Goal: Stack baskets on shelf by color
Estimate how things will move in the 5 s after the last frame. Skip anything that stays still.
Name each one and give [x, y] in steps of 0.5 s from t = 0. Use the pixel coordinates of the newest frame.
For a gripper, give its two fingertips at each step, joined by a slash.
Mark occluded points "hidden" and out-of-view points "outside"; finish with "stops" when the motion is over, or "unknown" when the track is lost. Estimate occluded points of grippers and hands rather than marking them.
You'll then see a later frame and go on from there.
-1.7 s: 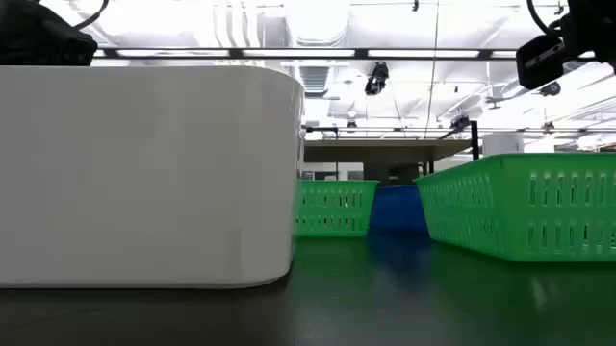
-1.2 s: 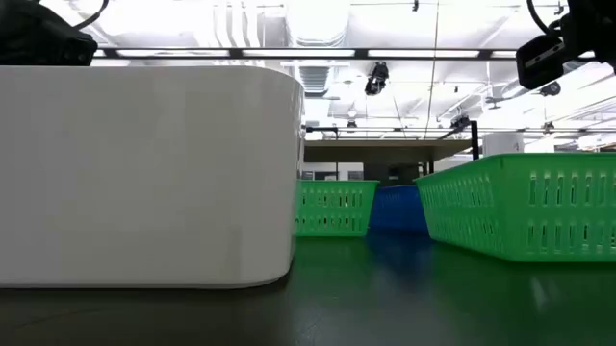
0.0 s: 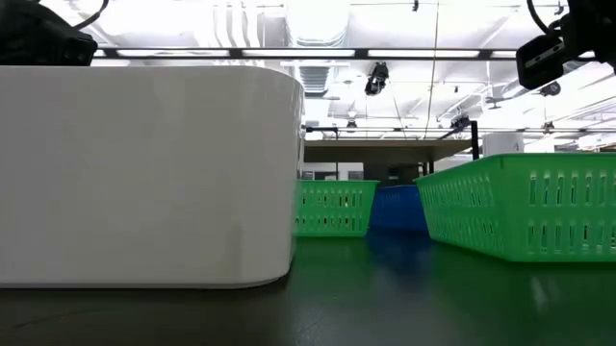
right gripper: outside outside outside outside outside outside outside [482, 47]/[483, 51] [485, 18]/[487, 21] outside outside

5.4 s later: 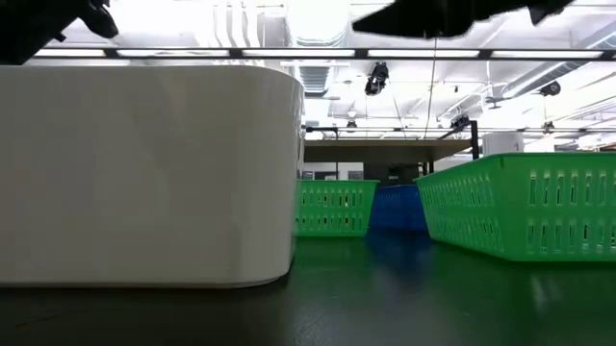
right gripper: [352, 24]/[353, 28] [333, 27]/[335, 32] [295, 29]/[298, 35] [247, 39]/[252, 47] [203, 54]/[211, 62] [157, 77]/[176, 87] [147, 97]/[171, 106] [136, 118]/[166, 125] [137, 134]/[163, 140] [154, 146]/[160, 148] [154, 146]/[160, 148]

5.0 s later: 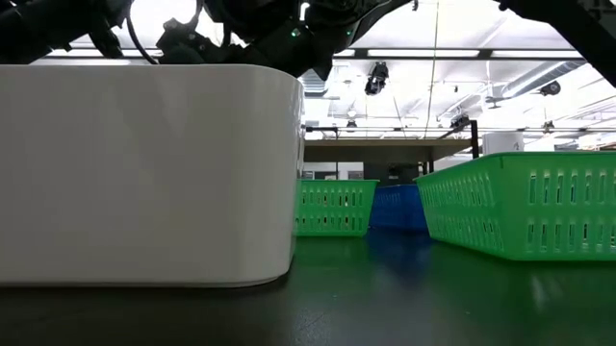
white plastic bin with handle slot: hidden hidden [203, 59] [269, 30] [301, 83] [307, 96] [313, 108] [316, 113] stops
right gripper: [154, 146]/[160, 148] [160, 81]/[166, 84] [205, 17]/[210, 20] outside [310, 43]/[313, 45] [313, 59]/[317, 60] [316, 74]/[320, 76] [319, 70]/[324, 72] [338, 69]/[345, 72] [354, 103]/[362, 105] [349, 115]/[352, 115]

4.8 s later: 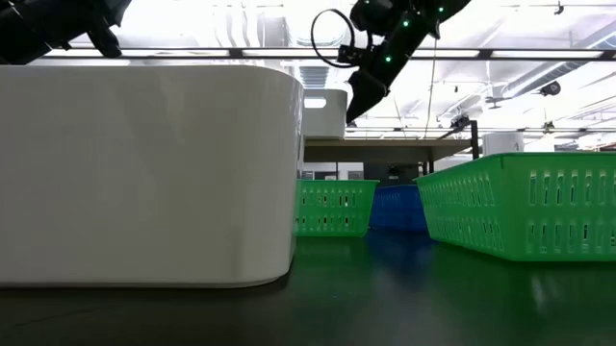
left gripper: outside outside outside outside [206, 6]/[204, 9] [229, 39]/[229, 42] [154, 96]/[170, 100] [114, 122]/[140, 126] [87, 144]/[115, 145] [88, 152]/[102, 152] [109, 124]/[115, 124]
right gripper: [346, 122]/[348, 122] [354, 104]/[358, 105] [377, 77]/[380, 80] [396, 77]/[400, 81] [395, 71]/[398, 75] [395, 66]/[399, 71] [400, 66]/[403, 70] stops

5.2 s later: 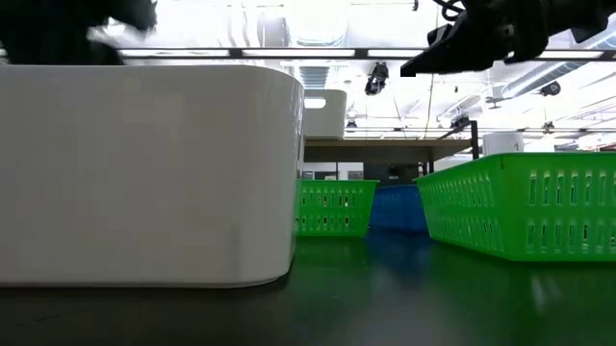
white plastic bin with handle slot: [316, 113] [316, 113] [316, 113] [316, 113] [316, 113] [316, 113] [316, 113] [316, 113] [313, 113] [307, 113] [300, 113]
blue slotted basket: hidden [214, 48] [263, 57] [274, 48] [299, 47] [344, 38] [394, 29] [404, 57] [388, 97] [378, 107] [368, 117]
left gripper: [120, 104]/[126, 104] [187, 22]/[193, 22] [227, 52]/[232, 49] [242, 29]/[247, 27] [255, 20]/[260, 17] outside outside outside outside outside outside
right gripper: [400, 68]/[403, 73] outside outside [292, 5]/[307, 11] [304, 6]/[311, 11] [319, 10]/[322, 13] outside [383, 41]/[386, 43] [366, 88]/[369, 89] [356, 101]/[359, 102] [347, 114]/[349, 115]

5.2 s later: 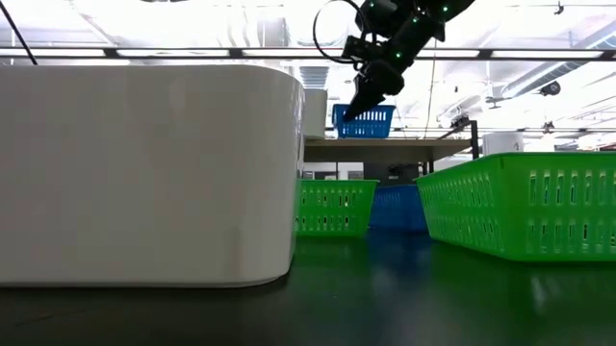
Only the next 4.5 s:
right gripper: [343, 119]/[346, 120] [345, 125]/[347, 125] [345, 117]/[350, 117] [355, 89]/[369, 91] [366, 14]/[393, 17] [333, 11]/[362, 20] [320, 28]/[334, 38] [334, 75]/[311, 79] [349, 122]/[288, 120] [346, 152]/[276, 146]

